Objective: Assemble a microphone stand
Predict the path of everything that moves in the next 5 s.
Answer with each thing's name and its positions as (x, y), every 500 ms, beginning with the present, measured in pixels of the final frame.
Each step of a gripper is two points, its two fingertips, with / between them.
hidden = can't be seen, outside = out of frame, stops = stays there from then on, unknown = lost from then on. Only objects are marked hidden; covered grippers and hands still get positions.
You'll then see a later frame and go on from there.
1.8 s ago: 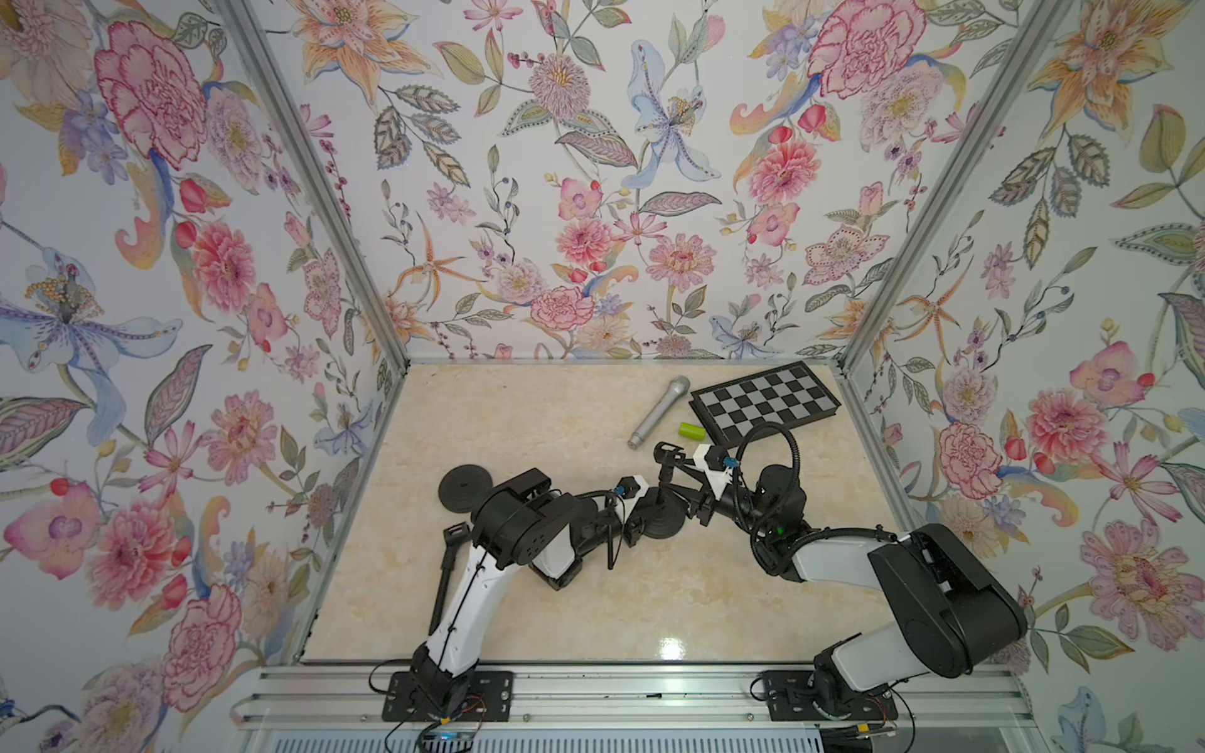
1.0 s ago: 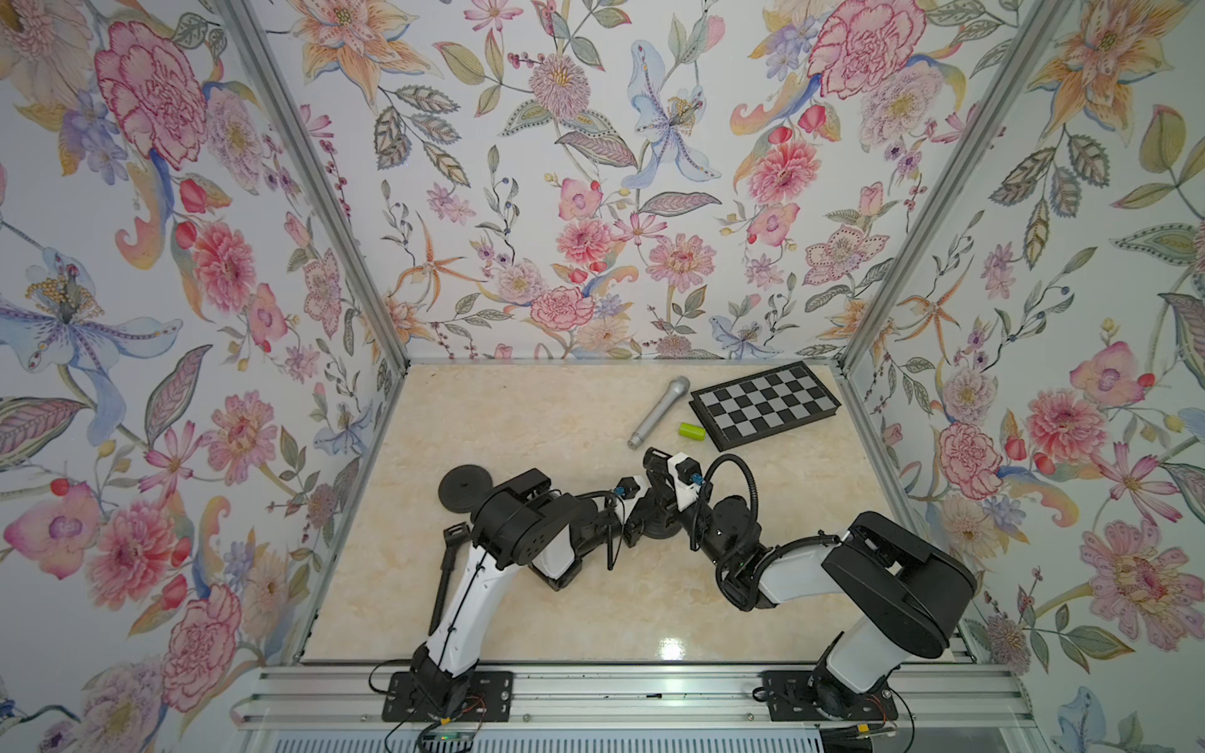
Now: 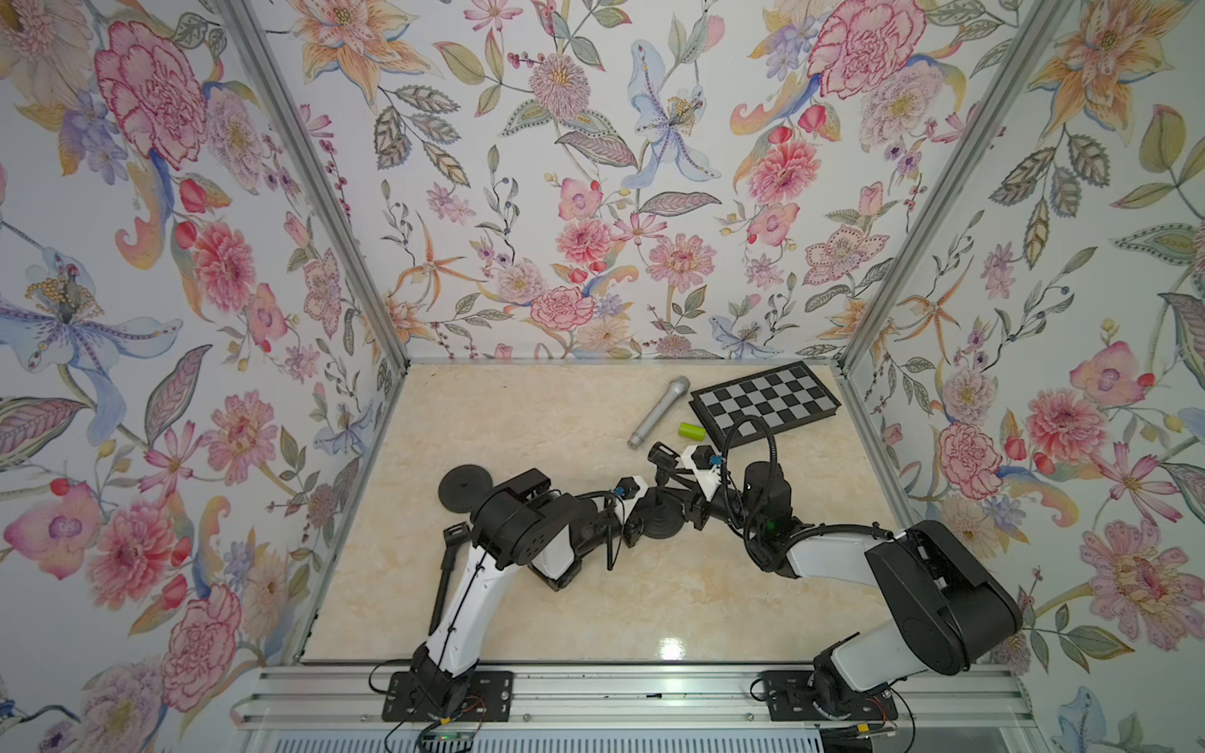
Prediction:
robot's right gripper: (656, 488)/(667, 473) (658, 467)/(665, 461) (659, 463)/(669, 462) (657, 479)/(675, 468) (662, 482)/(672, 461) (656, 465)/(659, 460) (658, 465)/(668, 462) (668, 486)/(685, 466) (655, 472)/(657, 463) (655, 466)/(665, 462) (651, 492)/(669, 477)

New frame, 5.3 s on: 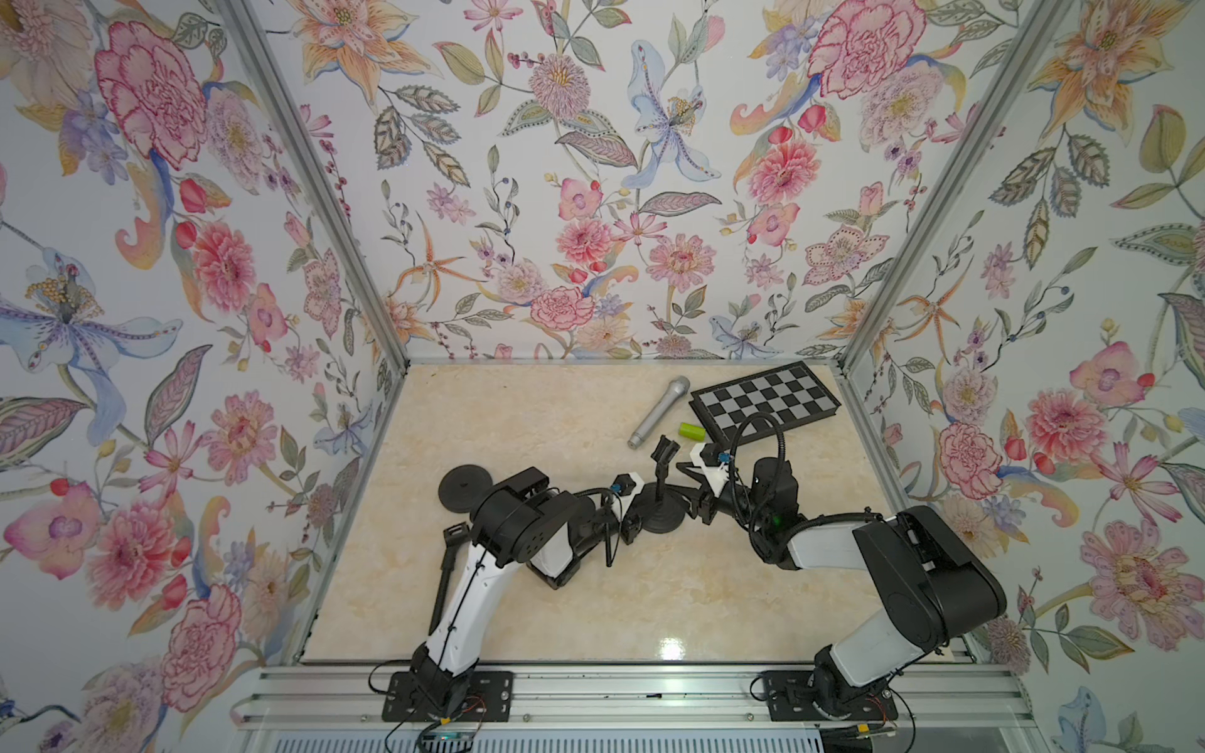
robot's right gripper: (663, 486)/(676, 466) (652, 472)/(656, 460) (653, 468)/(662, 464) (651, 480)/(668, 472) (662, 484)/(671, 465) (657, 470)/(662, 453) (657, 461)/(664, 454) (646, 470)/(663, 460) stops

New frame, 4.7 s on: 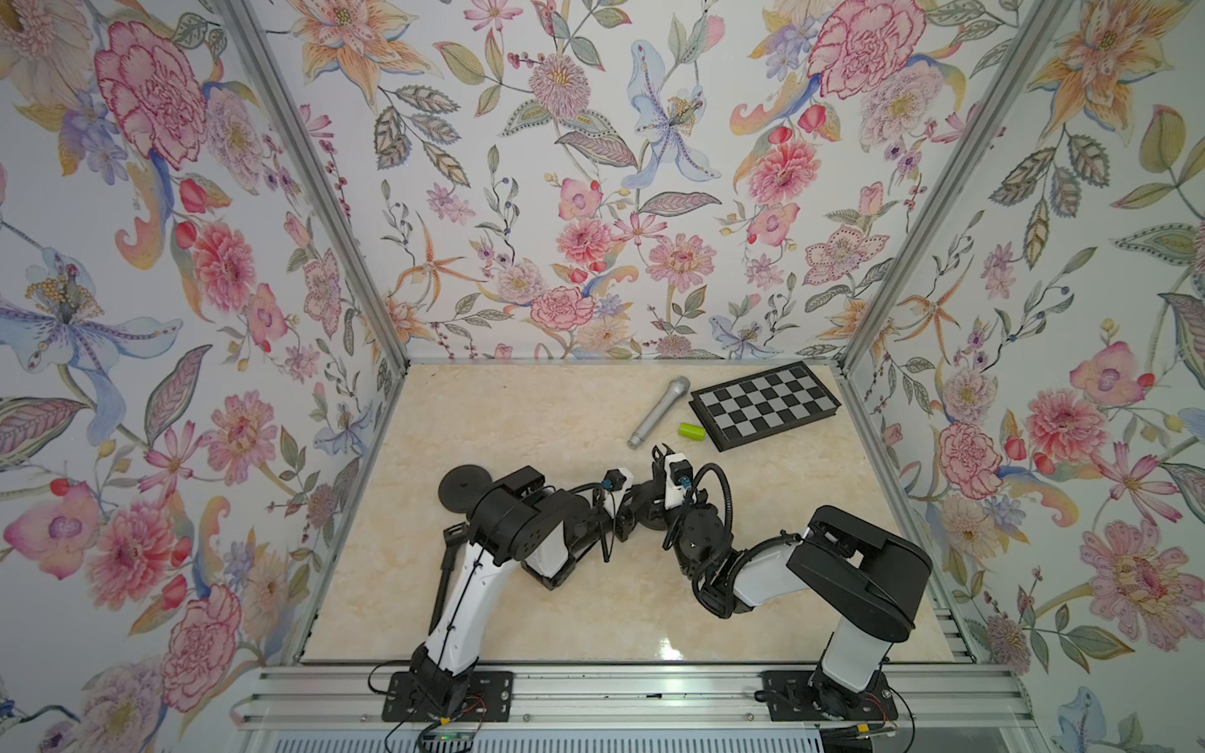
robot's right gripper: (653, 464)/(665, 462) (647, 485)/(665, 459) (656, 465)/(660, 459) (651, 469)/(662, 465) (656, 474)/(675, 457) (653, 478)/(661, 467) (662, 470)/(672, 466) (652, 488)/(676, 473) (673, 486)/(712, 454) (676, 508)/(703, 472) (665, 488)/(680, 466)

